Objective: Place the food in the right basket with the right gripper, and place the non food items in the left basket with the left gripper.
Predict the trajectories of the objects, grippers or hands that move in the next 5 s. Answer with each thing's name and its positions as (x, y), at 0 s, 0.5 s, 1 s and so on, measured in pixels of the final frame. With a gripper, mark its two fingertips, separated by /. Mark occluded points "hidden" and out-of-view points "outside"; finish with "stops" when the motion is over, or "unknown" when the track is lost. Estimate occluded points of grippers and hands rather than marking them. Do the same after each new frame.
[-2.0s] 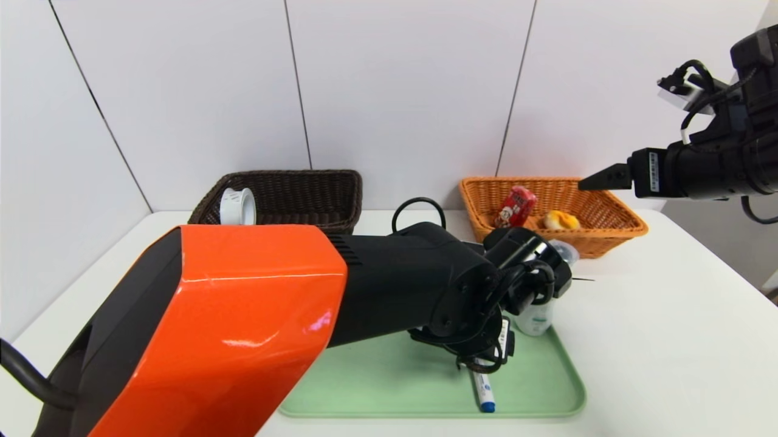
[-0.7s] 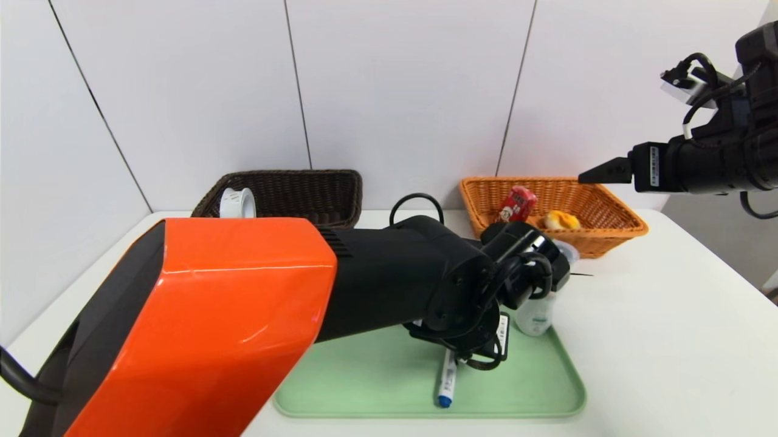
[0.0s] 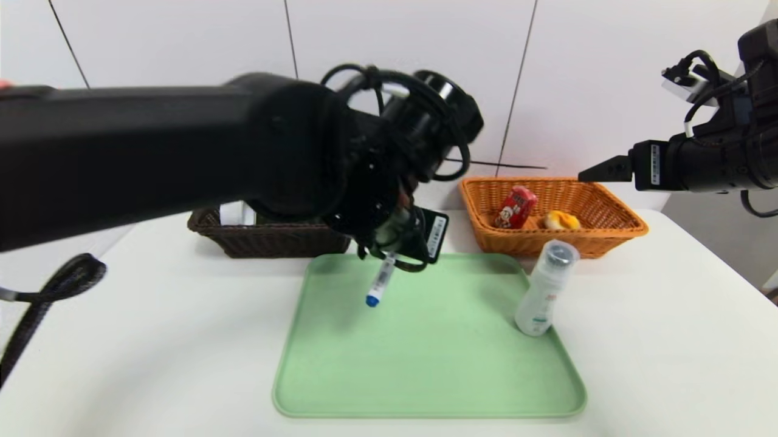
white marker with blue cap: (395, 250) (321, 194) (288, 186) (289, 184) (286, 190) (287, 194) (289, 198) (300, 227) stops
robot's left gripper: (403, 235)/(409, 237) (336, 174)/(340, 177) (307, 174)/(310, 177) (305, 175)/(307, 178) (299, 182)/(302, 185) (301, 186)/(303, 189) (300, 185)/(304, 190) (291, 174)/(312, 196) (293, 152)/(332, 171) (349, 156)/(406, 175) (427, 199)/(500, 238)
robot's right gripper: (585, 181)/(643, 182) (586, 182)/(644, 184) (587, 186)/(645, 188) (588, 191)/(647, 192) (587, 194)/(646, 195) (586, 193)/(646, 195) (586, 191)/(645, 193) (588, 189)/(648, 192) (593, 184)/(654, 188) (599, 179)/(661, 185) (606, 179)/(669, 185)

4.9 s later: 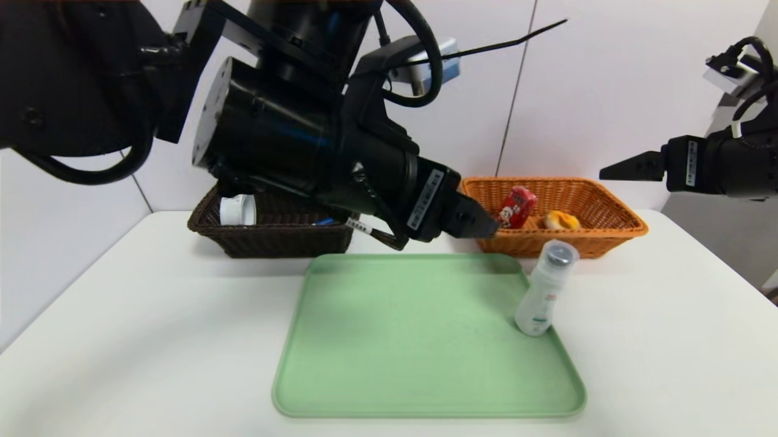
white plastic bottle: (546, 288) (546, 288) (546, 288) (546, 288) (546, 288) (546, 288) (548, 289) (549, 289) (534, 273) (469, 227) (404, 180)
robot's left gripper: (419, 190)/(492, 225) (478, 229)/(543, 293) (500, 240)/(554, 301) (508, 260)/(555, 316) (519, 272)/(564, 327) (535, 271)/(580, 324) (543, 277)/(575, 314) (551, 283)/(566, 300) (541, 272)/(557, 289) (499, 256)/(514, 272) (422, 203)/(436, 214)

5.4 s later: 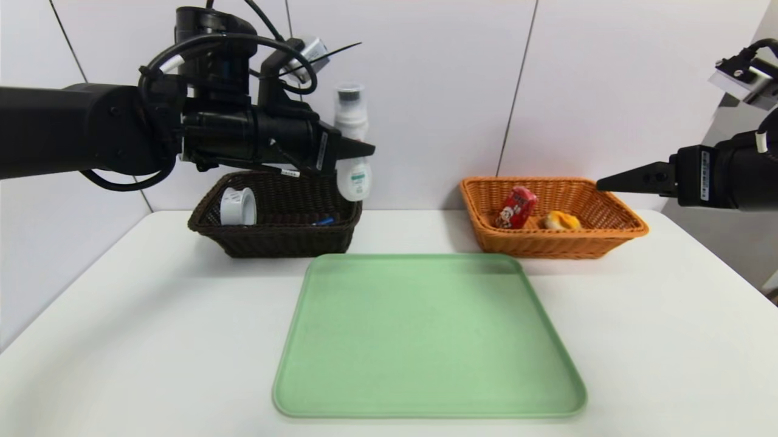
white plastic bottle: (353, 143) (325, 150) (325, 170) (323, 195) stops
robot's left gripper: (362, 143)/(375, 150) (326, 142)/(338, 147) (328, 169)/(339, 174) (328, 176)/(347, 184) (317, 156)/(346, 166) (284, 116)/(323, 126) (208, 90)/(264, 92) (75, 149)/(155, 158) outside/(36, 304) outside outside
robot's right gripper: (605, 188)/(664, 193) (605, 188)/(663, 193) (604, 189)/(663, 194) (603, 191)/(662, 196) (604, 191)/(662, 196) (612, 187)/(671, 192) (636, 203)/(696, 205) (706, 257)/(765, 247) (773, 343)/outside outside outside

